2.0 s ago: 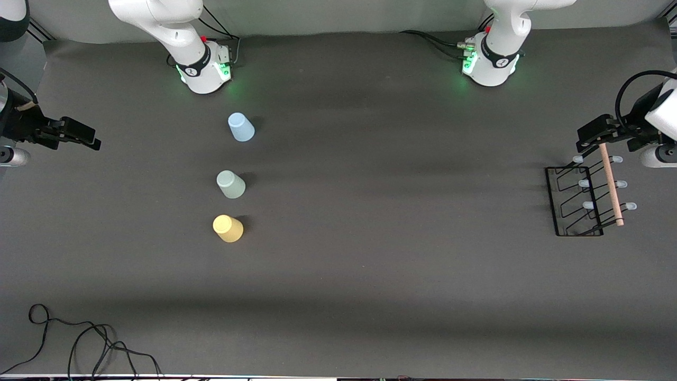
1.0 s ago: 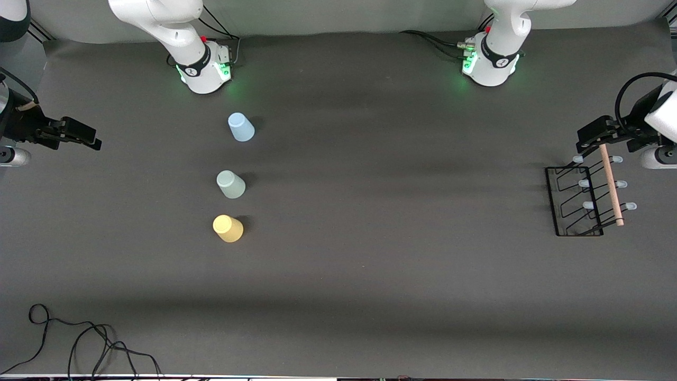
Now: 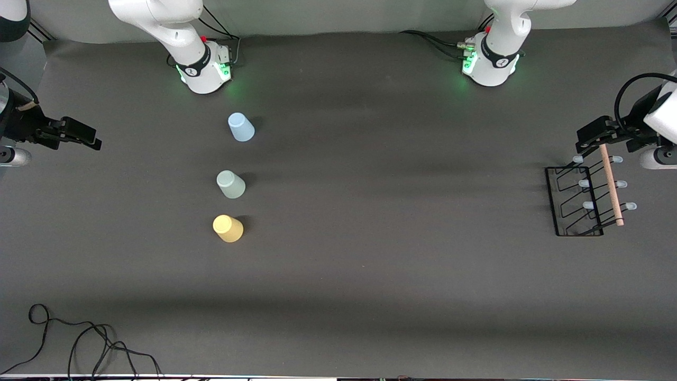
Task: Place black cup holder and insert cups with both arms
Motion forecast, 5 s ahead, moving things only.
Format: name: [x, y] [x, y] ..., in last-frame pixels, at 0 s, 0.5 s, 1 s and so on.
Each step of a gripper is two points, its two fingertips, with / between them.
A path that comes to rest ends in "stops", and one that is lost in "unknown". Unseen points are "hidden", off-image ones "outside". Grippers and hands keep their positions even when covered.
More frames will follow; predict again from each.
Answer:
black wire cup holder with wooden handle: [588, 194] [588, 194] [588, 194] [588, 194] [588, 194] [588, 194] [596, 191] [613, 186] [634, 180] [600, 179] [467, 179]
robot's left gripper: [580, 149]/[627, 148] [580, 149]/[627, 148] [612, 148]/[661, 148] [666, 141]/outside [632, 158]/[674, 161] [602, 171]/[637, 175] [592, 181]/[624, 186] [606, 184]/[612, 185] [665, 167]/[672, 167] [646, 168]/[654, 169] [470, 172]/[477, 172]

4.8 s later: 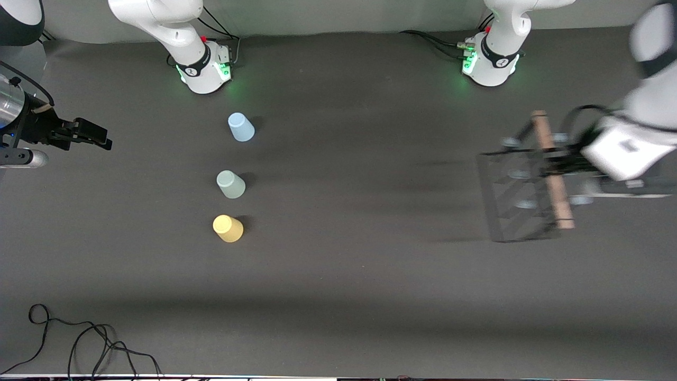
black wire cup holder with wooden handle: [528, 185] [399, 172] [357, 172] [318, 172] [313, 177] stops
robot's left gripper: [549, 174]/[556, 174] [389, 160]/[395, 160] [318, 137]/[324, 136] [309, 156]/[315, 155] [304, 164]/[309, 164] [300, 167]/[309, 167] [321, 175]/[356, 169] [434, 161]/[478, 159] [541, 152]/[588, 151] [558, 146]/[605, 142] [584, 150]/[631, 146]
robot's right gripper: [71, 146]/[109, 146] [70, 146]/[108, 146] [68, 146]/[106, 146] [68, 146]/[106, 146] [71, 144]/[108, 147] [117, 144]/[150, 150] [161, 158]/[189, 163] [182, 163]/[208, 170] [213, 177]/[238, 184] [220, 182]/[240, 188] [219, 179]/[236, 184]

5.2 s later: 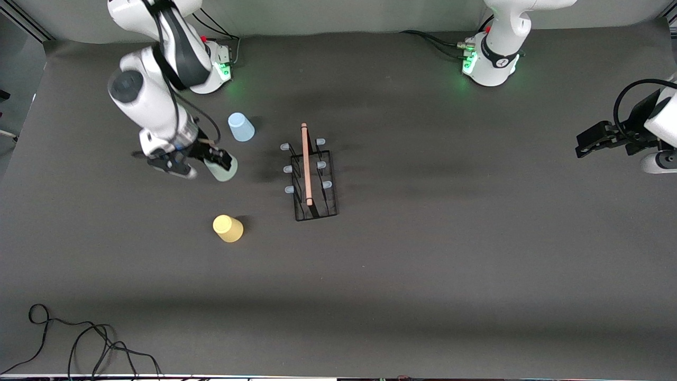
pale green cup: [220, 165] [264, 137] [280, 143] [285, 155] stops
yellow cup: [227, 229] [227, 229] [227, 229] [227, 229] [227, 229] [227, 229] [227, 229] [225, 218] [222, 206] [239, 200] [271, 200]
robot's right gripper: [210, 163]/[228, 168] [255, 130]/[273, 136] [272, 140]/[288, 147] [267, 138]/[290, 148] [206, 180]/[234, 188] [200, 226]/[227, 233] [209, 226]/[234, 233] [217, 221]/[235, 226] [215, 207]/[235, 210] [244, 176]/[264, 182] [268, 189]/[288, 195]

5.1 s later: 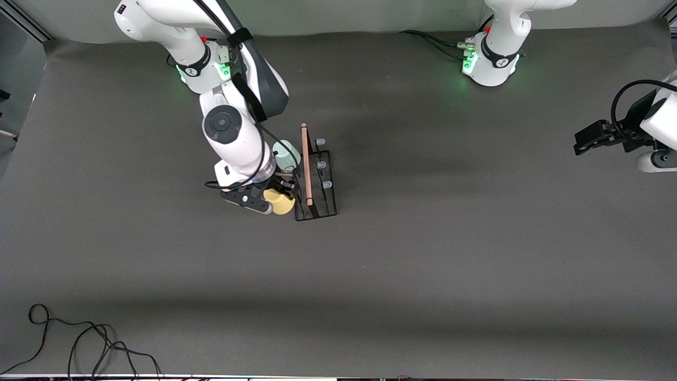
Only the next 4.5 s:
yellow cup: [278, 200] [282, 199] [287, 198] [291, 197] stops
robot's right gripper: [270, 190]/[291, 197] [277, 190]/[298, 196] [280, 187]/[300, 193] [276, 185]/[301, 192] [272, 185]/[300, 194] [190, 165]/[224, 169] [91, 167]/[130, 166] [66, 168]/[104, 170] [61, 166]/[102, 166] [59, 163]/[100, 162]

